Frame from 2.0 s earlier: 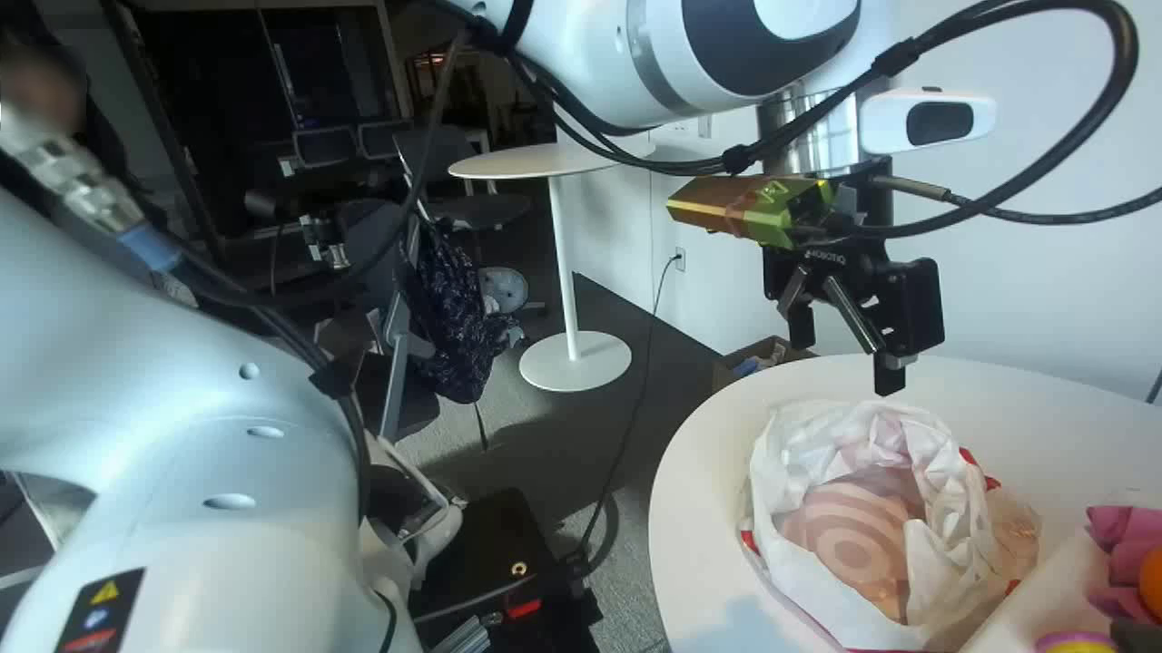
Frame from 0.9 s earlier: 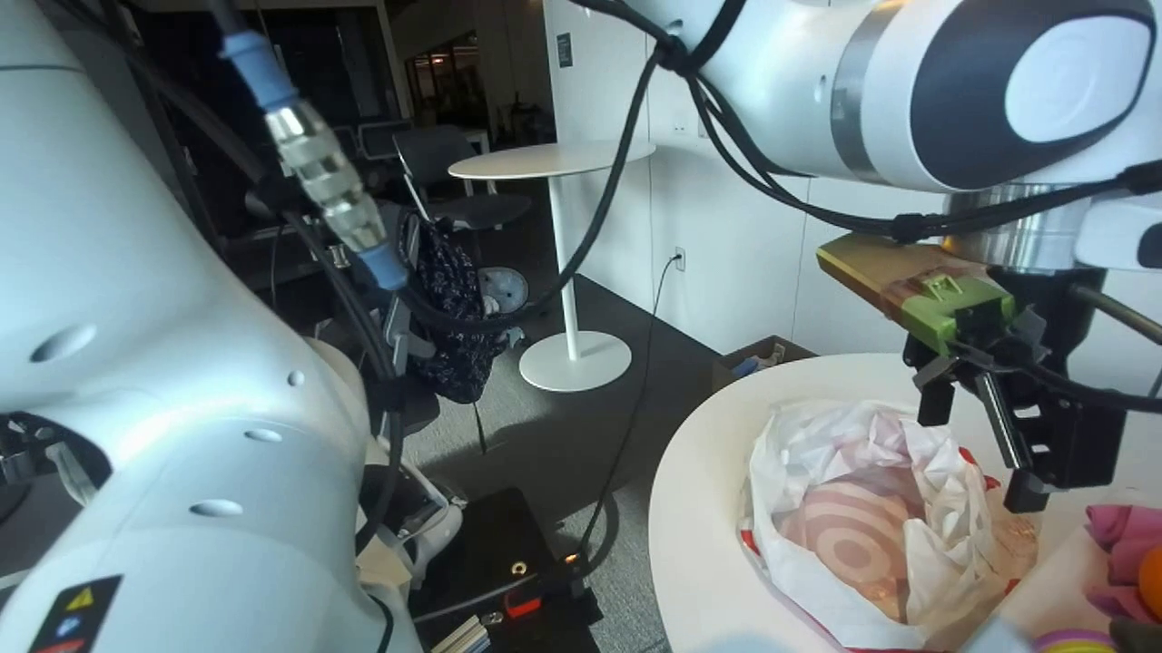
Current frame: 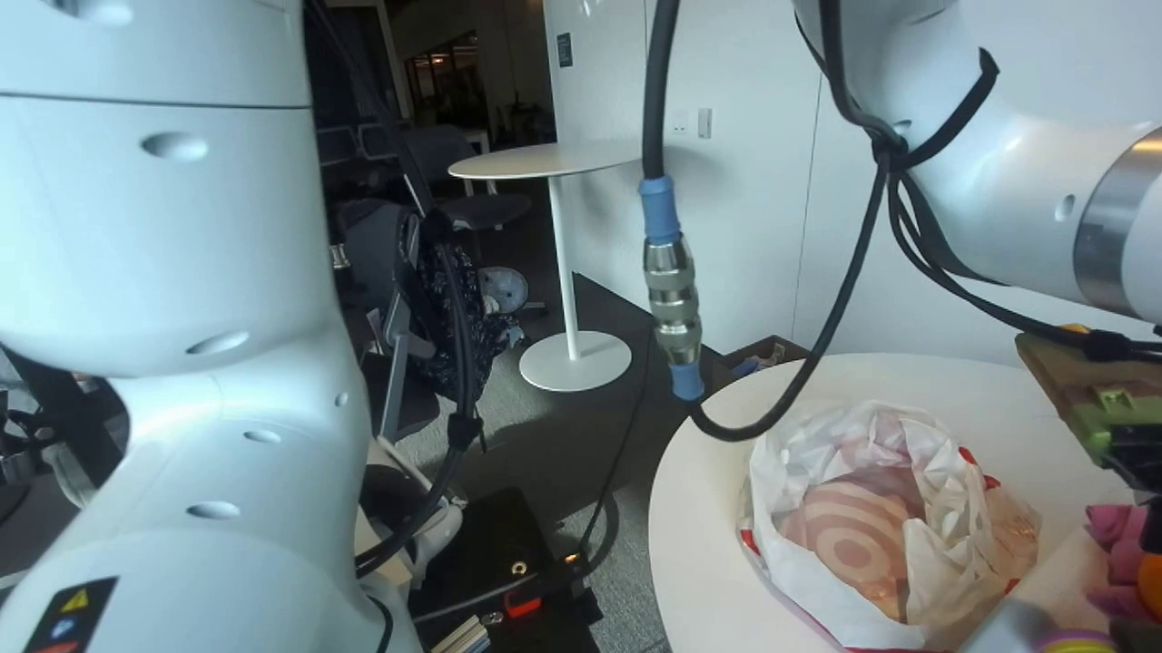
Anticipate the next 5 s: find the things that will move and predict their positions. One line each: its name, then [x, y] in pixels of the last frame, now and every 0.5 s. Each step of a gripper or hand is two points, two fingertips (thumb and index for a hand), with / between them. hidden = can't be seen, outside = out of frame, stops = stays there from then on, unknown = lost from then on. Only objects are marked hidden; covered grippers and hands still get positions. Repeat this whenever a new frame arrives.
red plush radish with green leaves: hidden hidden hidden hidden [1095, 536] [970, 474] [891, 506] [865, 512] [858, 521] [852, 530] [848, 534]
white VR controller: hidden [76, 361] [69, 334] [47, 296] hidden hidden hidden hidden hidden hidden hidden
human hand: outside [65, 347]/[80, 356] [58, 323]/[80, 337] [36, 287]/[64, 301] outside outside outside outside outside outside outside
gripper: outside outside outside outside outside [993, 434]/[985, 426] [911, 473]/[904, 466] [871, 469]/[865, 463] [863, 463]/[848, 453] [905, 464]/[857, 431] [1056, 435]/[989, 383]

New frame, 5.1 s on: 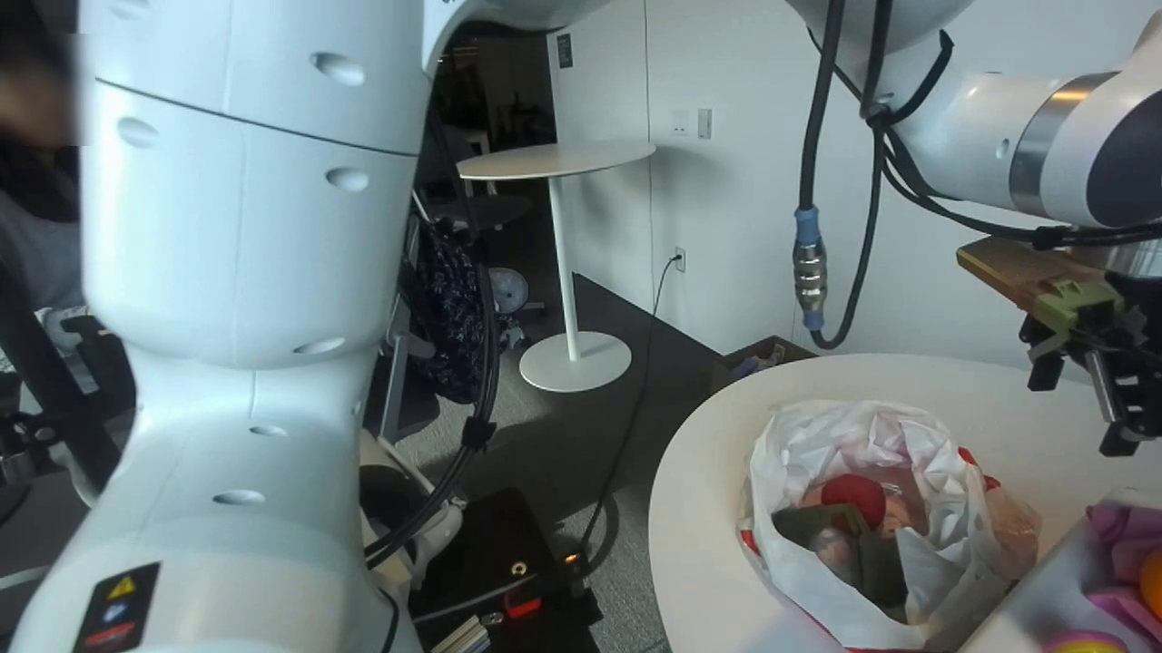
orange: [1158, 582] [1158, 582] [1158, 582] [1159, 587] [1142, 544] [1050, 486] [938, 497] [888, 500] [881, 534] [872, 580] [857, 602]
white VR controller: hidden hidden hidden hidden [100, 281] hidden hidden [190, 276] [148, 286] [105, 293] [89, 292]
gripper: [1115, 453]/[1043, 394] outside/[1160, 467] outside outside outside [1049, 485]/[1008, 435] [956, 529]/[912, 486] [908, 521]/[863, 482] [930, 512]/[872, 464] [1072, 542]/[1007, 474] [1085, 607]/[1042, 531]

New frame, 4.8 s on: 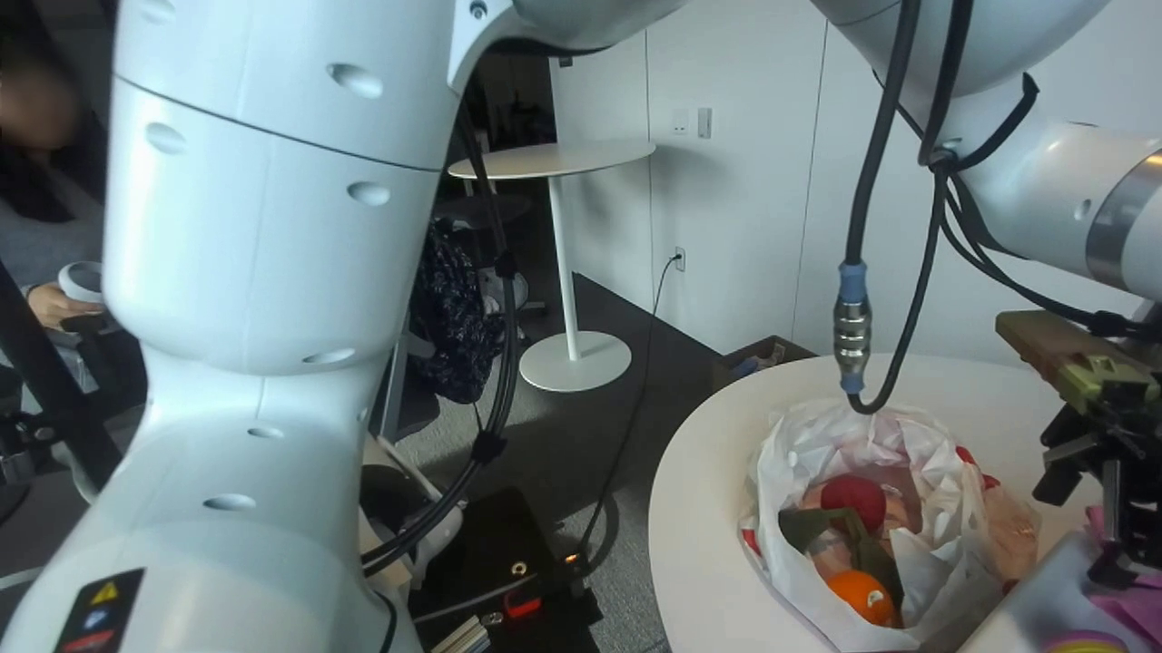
orange: [857, 602] [857, 602] [857, 602] [853, 598] [839, 583] stops
yellow tub with purple lid: [1084, 649] [1084, 649] [1071, 648] [1008, 623] [910, 629] [911, 631] [911, 631] hidden hidden hidden hidden
white VR controller: [89, 292] hidden [69, 312] [65, 289] [45, 312] hidden [120, 308] [117, 311] [115, 313] [111, 310] [106, 290]
human hand: [69, 285]/[104, 307] outside [53, 307]/[76, 326] [51, 274]/[76, 294] outside outside [109, 308]/[140, 323] [107, 310]/[137, 324] [104, 312]/[135, 325] [100, 308]/[133, 321] [97, 288]/[134, 299]
gripper: [1107, 585]/[1050, 509] outside/[1075, 589] outside outside/[1072, 637] [956, 544]/[954, 531] [934, 573]/[921, 527] [942, 628]/[926, 560] [923, 625]/[913, 557] outside/[874, 588] outside/[872, 589] [895, 650]/[866, 574]

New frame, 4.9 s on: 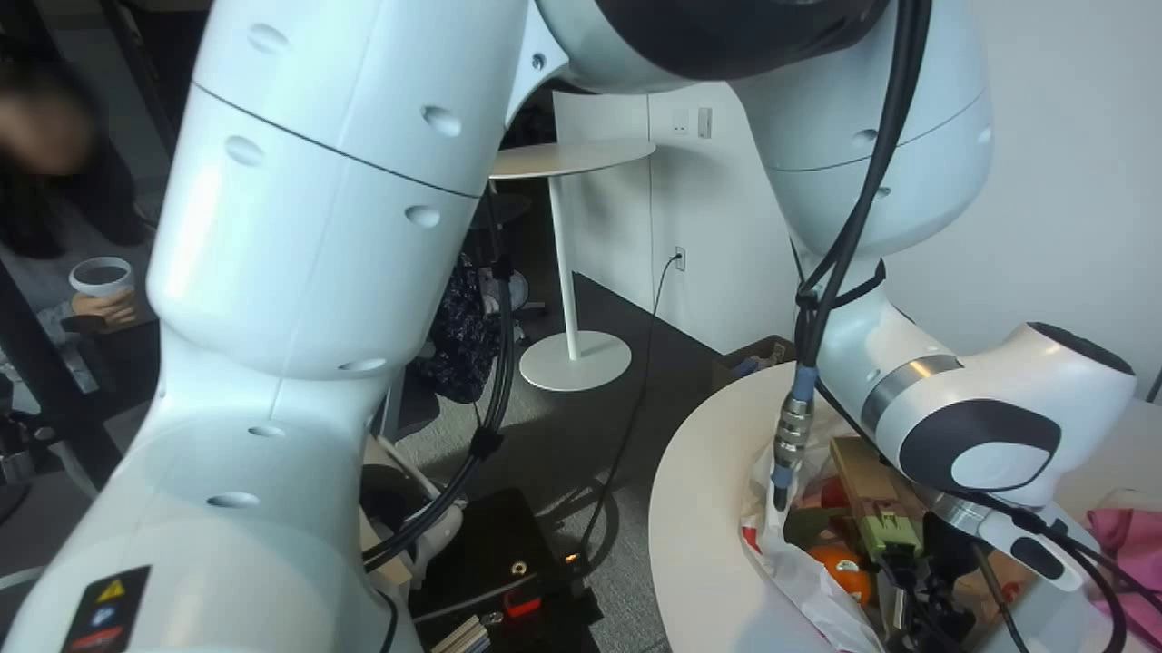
yellow tub with purple lid: hidden hidden hidden hidden [902, 617] [871, 569] [835, 513] [799, 500] stops
white VR controller: [104, 288] [113, 293] [117, 294] [104, 274] [108, 234] [131, 225] [156, 220] [103, 221] hidden hidden hidden
human hand: [94, 287]/[133, 299] [104, 291]/[137, 299] [109, 291]/[140, 298] [96, 268]/[128, 272] [104, 225]/[132, 226] [127, 219]/[151, 220] [153, 218]/[171, 221] [83, 206]/[106, 204] outside outside outside
gripper: [895, 650]/[866, 574] outside/[866, 579] outside/[880, 596] outside/[874, 616] [891, 647]/[872, 600] [867, 569]/[843, 533] [848, 506]/[816, 473] [910, 506]/[870, 459] [1111, 560]/[1065, 484] outside outside

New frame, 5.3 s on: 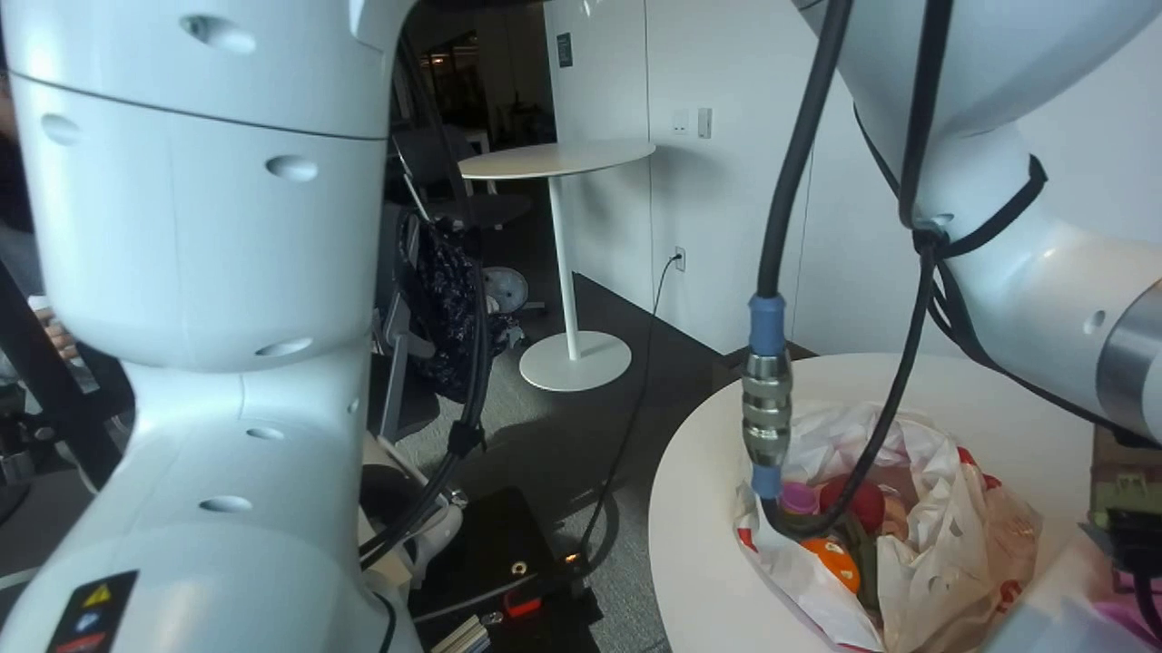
yellow tub with red lid: hidden hidden hidden [1129, 648] [1045, 602] [888, 516] [830, 488] [823, 488] [815, 488] stops
white VR controller: [47, 316] [64, 339] [62, 304] hidden hidden hidden hidden hidden hidden hidden [165, 312]
human hand: [36, 303]/[54, 316] [53, 325]/[78, 336] [39, 292]/[72, 296] outside outside outside outside outside outside outside [145, 310]/[174, 317]
gripper: outside outside outside outside [973, 528]/[956, 499] [838, 504]/[821, 484] [850, 507]/[819, 478] [954, 486]/[912, 432] [1140, 531]/[1107, 453] outside outside

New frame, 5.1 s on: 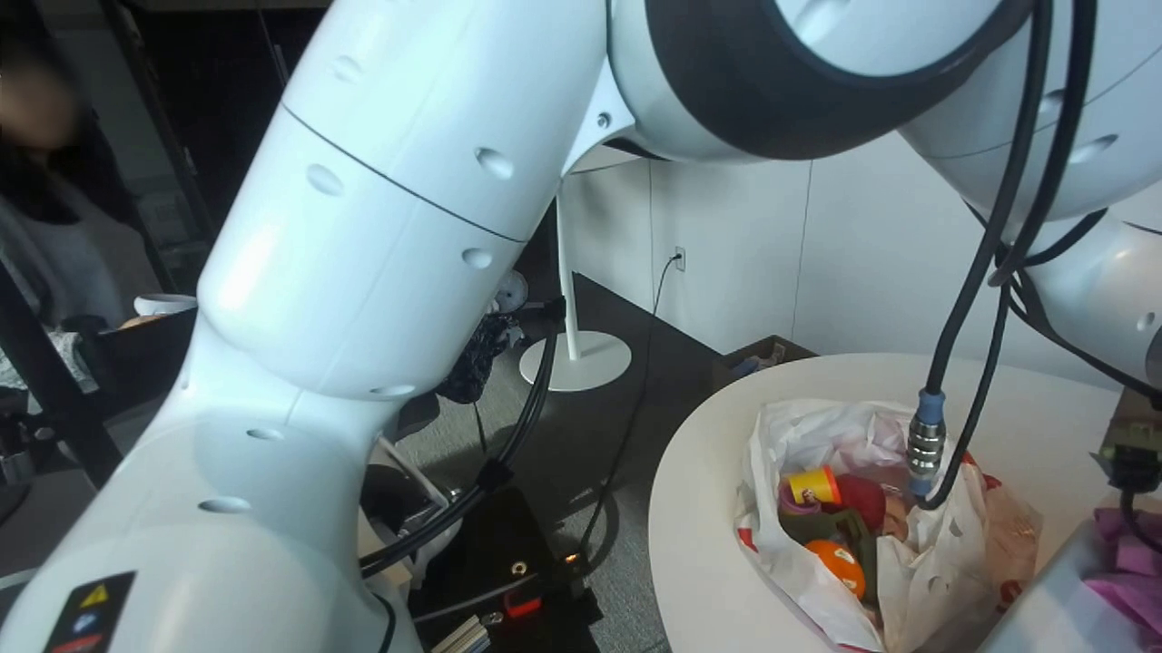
pink cloth: [1137, 577] [1133, 569] [1066, 530] [933, 488] [847, 471] [853, 464] [852, 466] [855, 482] [858, 498] stops
white VR controller: [165, 312] [109, 268] [22, 181] hidden hidden hidden hidden hidden [111, 207] hidden hidden
human hand: [145, 310]/[174, 317] [89, 265]/[121, 275] [9, 178]/[44, 187] outside outside outside outside outside [100, 200]/[123, 196] outside outside
gripper: outside outside [1093, 506]/[1092, 495] [912, 440]/[907, 430] [839, 439]/[833, 431] [849, 428]/[842, 421] [847, 436]/[840, 430] [852, 488]/[846, 482] [858, 496]/[841, 479] [962, 472]/[918, 421] outside

